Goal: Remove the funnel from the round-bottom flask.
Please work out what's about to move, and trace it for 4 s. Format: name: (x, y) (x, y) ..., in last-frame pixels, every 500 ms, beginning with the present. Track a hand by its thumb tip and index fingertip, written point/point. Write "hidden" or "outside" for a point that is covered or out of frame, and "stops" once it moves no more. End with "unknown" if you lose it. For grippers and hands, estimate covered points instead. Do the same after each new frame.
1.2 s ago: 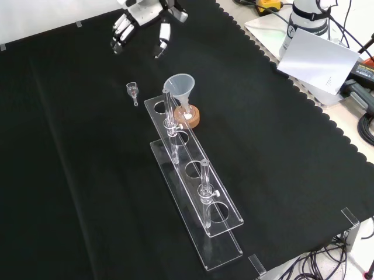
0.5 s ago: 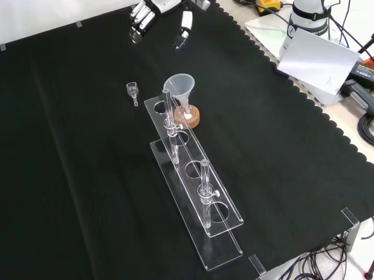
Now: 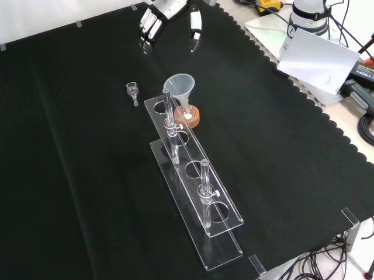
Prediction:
translucent plastic funnel: (181, 89) (181, 89) (181, 89) (181, 89) (181, 89) (180, 89) (180, 89) (180, 87) (179, 80)
white robot hand: (192, 51)/(147, 52) (195, 60)/(148, 64) (198, 70)/(150, 75) (202, 80)/(152, 87) (203, 87)/(151, 93) (201, 90)/(151, 95) (200, 92)/(154, 97) (199, 90)/(158, 94) (199, 85)/(157, 86)

